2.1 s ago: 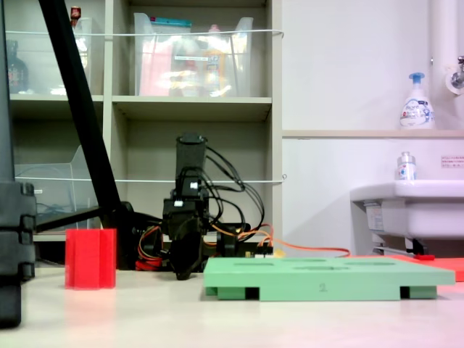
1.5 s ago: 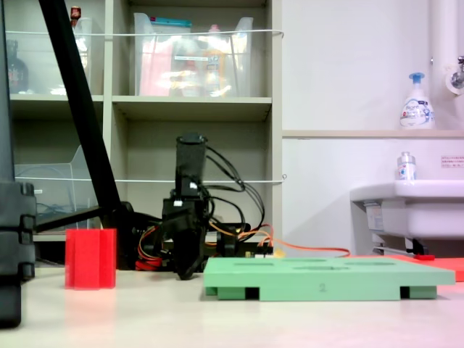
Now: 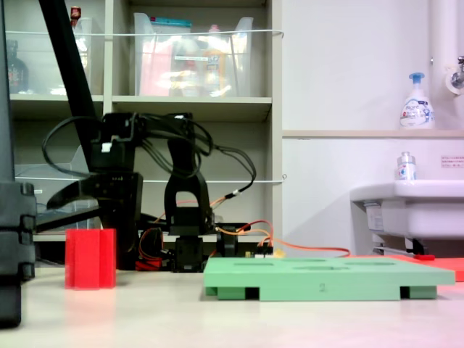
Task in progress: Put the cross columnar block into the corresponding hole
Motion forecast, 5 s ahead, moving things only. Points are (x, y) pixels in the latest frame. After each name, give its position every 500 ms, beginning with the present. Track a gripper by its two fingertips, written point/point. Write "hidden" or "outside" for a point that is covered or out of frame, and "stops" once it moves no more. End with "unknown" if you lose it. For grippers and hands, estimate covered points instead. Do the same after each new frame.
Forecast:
red cross-shaped block: (91, 259) (91, 258) (96, 254) (138, 232) (229, 197) (283, 213) (302, 228) (309, 232) (316, 236) (320, 238) (320, 238)
black robot gripper: (48, 207)/(128, 251) (53, 238)/(121, 265) (66, 236)/(126, 252) (117, 214)/(173, 229) (205, 182)/(262, 185) (256, 203)/(315, 197) (272, 218)/(333, 212) (279, 224)/(339, 217) (285, 230)/(346, 222) (289, 234)/(350, 225) (289, 234)/(350, 225)

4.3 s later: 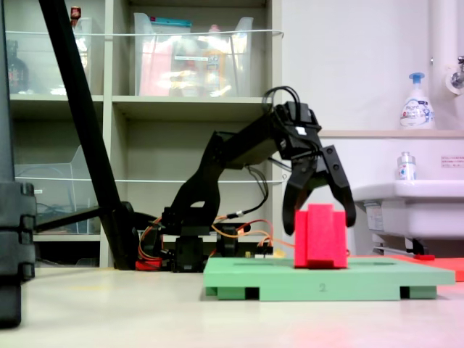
red cross-shaped block: (320, 238) (320, 238) (320, 238) (318, 236) (316, 222) (315, 222) (315, 234) (316, 235) (316, 236) (319, 245) (323, 261)
black robot gripper: (289, 233)/(350, 225) (289, 234)/(350, 225) (289, 234)/(350, 225) (287, 232)/(348, 222) (286, 217)/(345, 204) (284, 213)/(344, 201) (282, 220)/(344, 210) (283, 219)/(346, 211) (285, 217)/(347, 212) (287, 225)/(350, 221) (292, 242)/(355, 237)

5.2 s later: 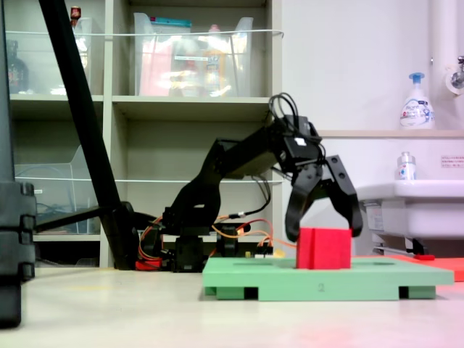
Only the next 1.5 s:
black robot gripper: (293, 241)/(355, 236) (253, 207)/(347, 225) outside (181, 252)/(188, 253)

